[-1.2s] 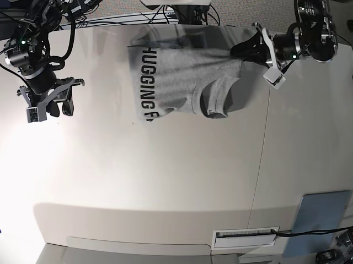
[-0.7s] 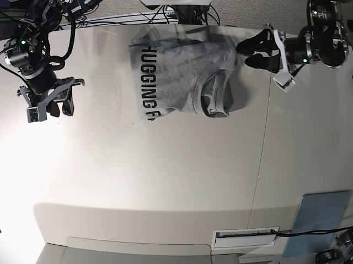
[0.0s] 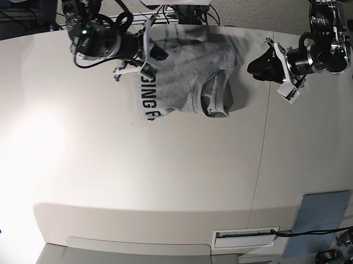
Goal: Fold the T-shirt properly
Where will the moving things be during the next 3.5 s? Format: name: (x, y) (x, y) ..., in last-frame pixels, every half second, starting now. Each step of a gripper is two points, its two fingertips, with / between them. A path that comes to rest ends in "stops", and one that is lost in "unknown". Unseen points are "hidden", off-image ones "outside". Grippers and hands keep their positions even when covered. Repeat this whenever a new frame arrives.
gray T-shirt with black lettering: (182, 78) (184, 79) (190, 106) (190, 106) (189, 109) (187, 125) (186, 129) (186, 129)
robot's left gripper: (257, 78)/(252, 73) (257, 78)/(252, 73) (248, 80)/(244, 76) (209, 67)/(205, 63) (212, 89)/(208, 87) (230, 130)/(226, 128) (242, 126)/(241, 125) (269, 53)/(268, 52)
robot's right gripper: (172, 44)/(172, 44) (187, 42)/(187, 42) (205, 98)/(205, 98) (146, 141)/(145, 141) (142, 125)/(142, 126) (167, 87)/(167, 88) (117, 97)/(116, 97) (73, 27)/(73, 27)

